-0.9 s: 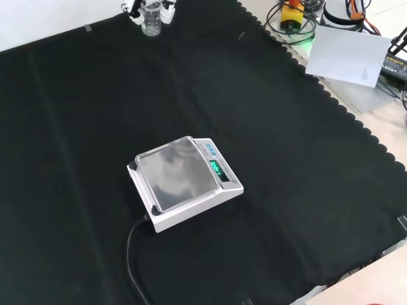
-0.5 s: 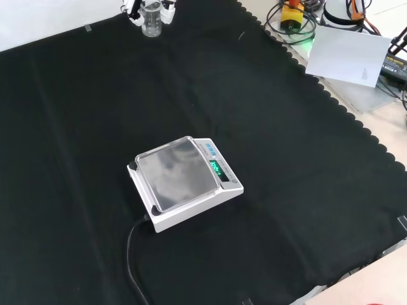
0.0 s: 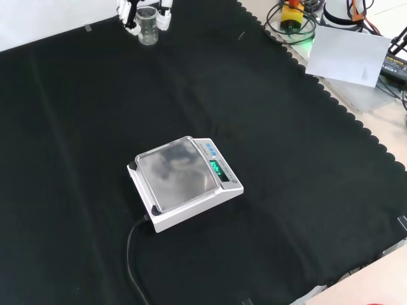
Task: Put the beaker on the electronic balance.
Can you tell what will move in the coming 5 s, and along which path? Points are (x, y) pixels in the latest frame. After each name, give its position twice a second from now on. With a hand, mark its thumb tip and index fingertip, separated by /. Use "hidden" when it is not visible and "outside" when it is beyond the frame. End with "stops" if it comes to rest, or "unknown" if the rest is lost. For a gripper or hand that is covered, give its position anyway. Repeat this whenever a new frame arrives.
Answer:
clear glass beaker: (147, 25) (146, 46) (147, 74) (152, 110) (166, 139) (172, 157) (173, 161) (171, 160) stops
white five-fingered robot hand: (161, 26)/(137, 31) (160, 45)/(136, 55) (160, 71)/(138, 84) (165, 106)/(145, 123) (180, 134)/(160, 151) (185, 151)/(165, 168) (186, 155)/(166, 172) (188, 153)/(164, 173) (194, 150)/(161, 175) (200, 147)/(158, 178) (202, 141)/(152, 174)

